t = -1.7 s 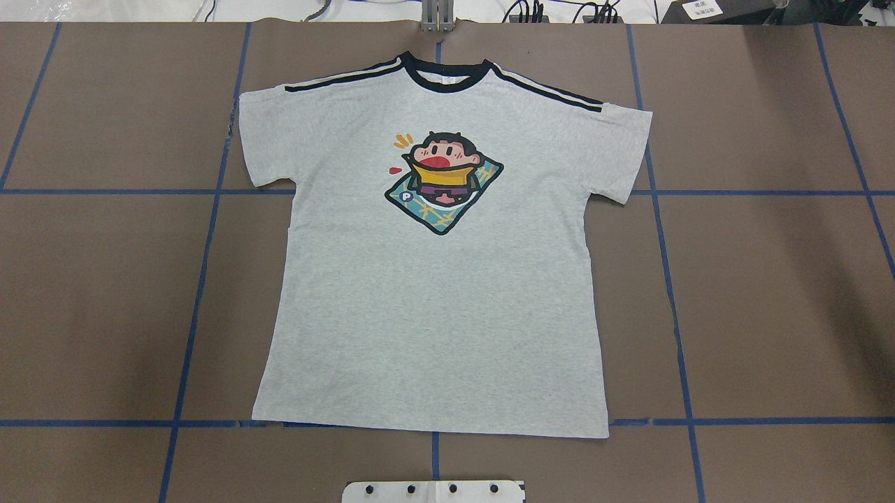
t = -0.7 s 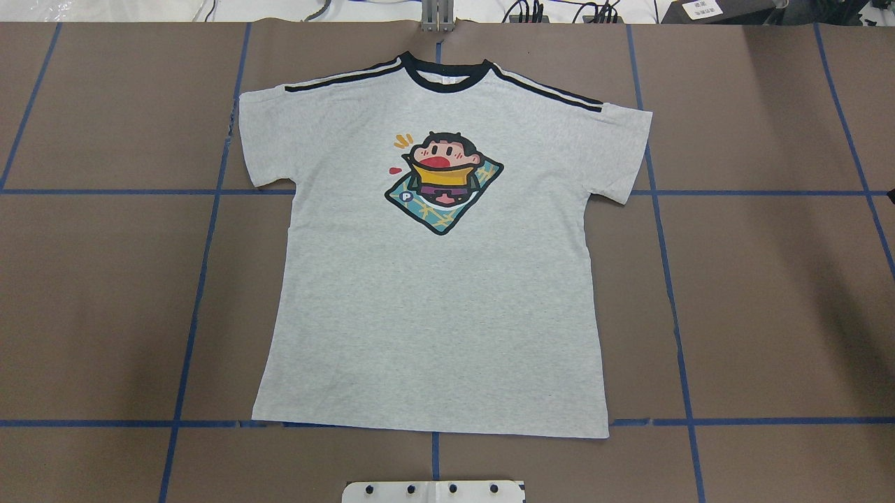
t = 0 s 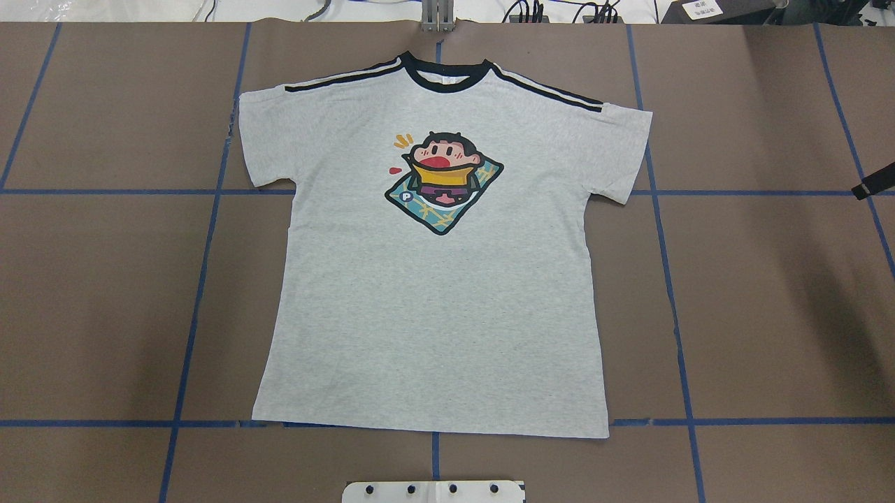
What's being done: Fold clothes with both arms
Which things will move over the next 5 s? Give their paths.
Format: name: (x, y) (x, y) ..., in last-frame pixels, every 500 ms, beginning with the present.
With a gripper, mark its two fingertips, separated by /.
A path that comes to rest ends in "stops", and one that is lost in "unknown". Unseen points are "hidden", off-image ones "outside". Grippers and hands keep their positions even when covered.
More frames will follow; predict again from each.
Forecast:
robot's right gripper: (854, 194)/outside (743, 154)/(789, 139) (660, 117)/(706, 119) (634, 103)/(676, 111) (627, 104)/(663, 112) (635, 109)/(649, 112) (634, 105)/(634, 105) (556, 100)/(556, 100) (537, 91)/(538, 91) (537, 85)/(539, 85) (511, 75)/(543, 81)

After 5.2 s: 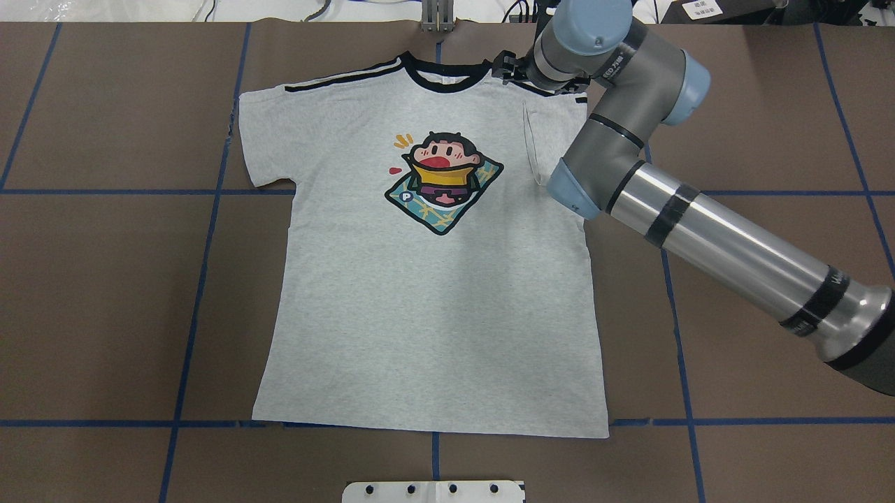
robot's left gripper: outside (60, 101)/(107, 102) (160, 88)/(205, 83) (224, 86)/(263, 80) (226, 93)/(260, 88) (231, 105)/(261, 101) (238, 107)/(253, 105) (245, 102)/(246, 102) (267, 69)/(268, 69) (316, 79)/(316, 78) (339, 80)/(340, 80)
robot's right gripper: (509, 81)/(552, 90) (511, 109)/(561, 121) (504, 121)/(555, 137) (506, 128)/(556, 143) (506, 137)/(556, 151) (505, 140)/(556, 154) (503, 139)/(554, 153) (503, 137)/(553, 150) (504, 136)/(554, 149) (509, 135)/(560, 149) (514, 138)/(564, 151)

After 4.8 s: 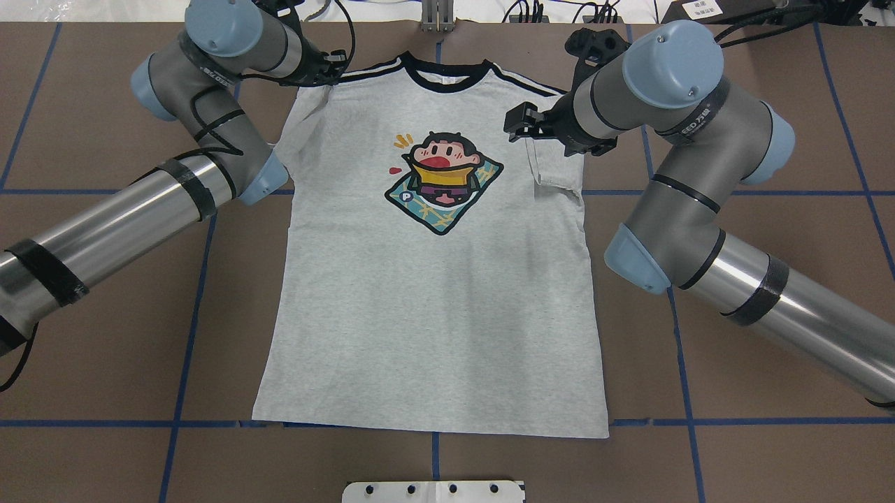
robot's left gripper: (335, 81)/(336, 81) (341, 82)/(341, 81) (351, 86)/(352, 86) (349, 89)/(377, 82) (357, 120)/(386, 113) (336, 170)/(368, 163) (336, 182)/(368, 176) stops
robot's right gripper: (513, 137)/(563, 150) (515, 139)/(565, 152) (516, 139)/(566, 153) (514, 139)/(563, 154) (489, 168)/(539, 189) (518, 284)/(570, 309) (554, 387)/(601, 420) (578, 403)/(623, 438) (575, 413)/(613, 447) (580, 414)/(614, 444) (586, 418)/(609, 438)

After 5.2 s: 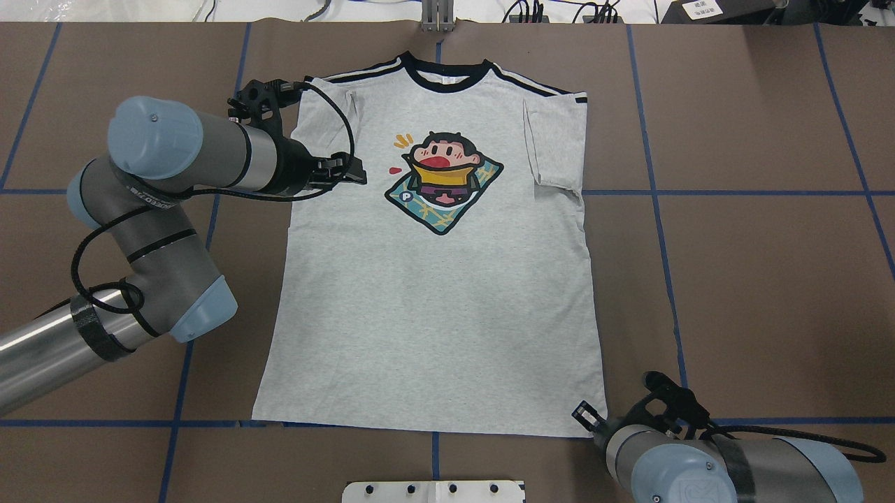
robot's left gripper: (333, 184)/(365, 178) (320, 190)/(353, 183) (314, 238)/(350, 227) (285, 310)/(322, 298) (266, 362)/(303, 347) (257, 406)/(294, 390) (255, 418)/(291, 403) (255, 420)/(287, 407) (257, 422)/(288, 410) (259, 426)/(285, 416) (270, 425)/(275, 423)
robot's right gripper: (594, 425)/(600, 431) (593, 427)/(594, 428) (608, 426)/(609, 427) (617, 427)/(618, 428) stops

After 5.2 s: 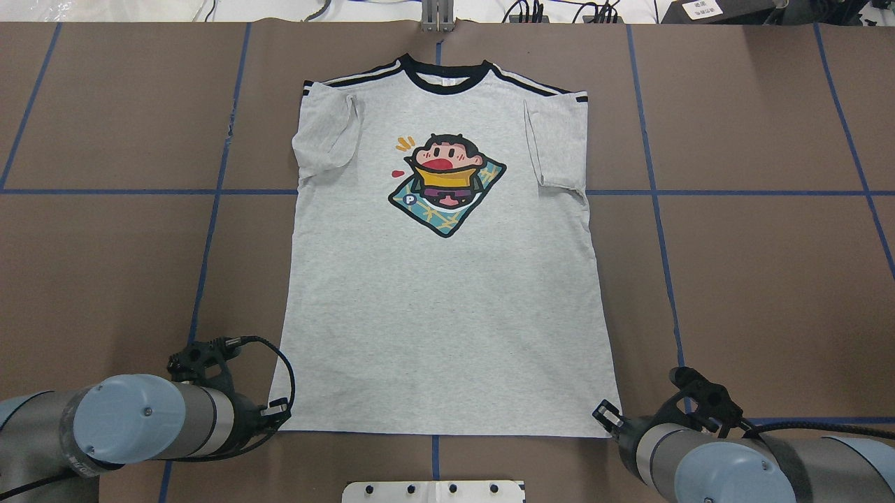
grey printed T-shirt: (442, 256) (443, 271) (440, 273) (437, 239) (434, 204) (431, 189) (429, 182) stops
robot's left gripper: (274, 426)/(275, 425) (279, 449)/(280, 448) (272, 457)/(274, 456) (266, 320)/(267, 319) (267, 189)/(268, 188) (262, 143)/(263, 142) (277, 131)/(278, 131) (279, 130)/(280, 130) (282, 129)/(282, 129) (282, 126)/(283, 126) (265, 110)/(277, 107)
robot's right gripper: (614, 428)/(615, 429) (613, 429)/(614, 430) (620, 427)/(621, 428) (592, 324)/(594, 325) (594, 201)/(595, 201) (580, 150)/(581, 150) (565, 129)/(566, 130) (563, 125)/(564, 125) (570, 118)/(571, 119) (570, 121)/(572, 122) (562, 112)/(580, 122)

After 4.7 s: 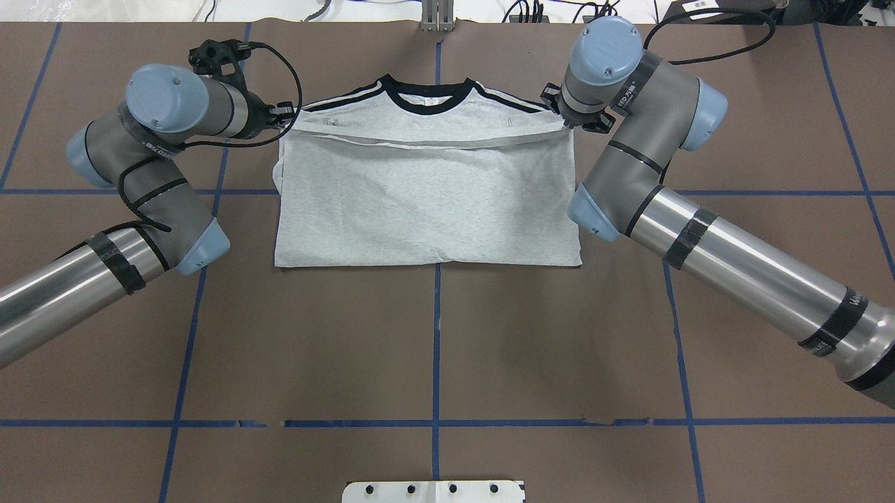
grey printed T-shirt: (428, 179) (428, 179) (428, 179) (428, 179) (428, 179) (428, 179) (429, 180) (443, 198) (456, 215) (477, 246) (501, 310)
robot's left gripper: (279, 123)/(281, 122) (262, 105)/(276, 102) (270, 98)/(285, 94) (280, 99)/(295, 95) (282, 98)/(297, 94) (282, 98)/(296, 93) (282, 97)/(296, 93) (283, 96)/(298, 91) (284, 94)/(299, 90) (285, 116)/(309, 108) (302, 181)/(336, 158)
robot's right gripper: (568, 122)/(571, 123) (560, 106)/(582, 119) (556, 136)/(582, 154) (568, 212)/(599, 241) (567, 242)/(594, 271) (556, 244)/(582, 270) (558, 240)/(581, 264) (565, 251)/(566, 252) (578, 256)/(579, 257) (611, 345)/(613, 346) (626, 482)/(628, 483)

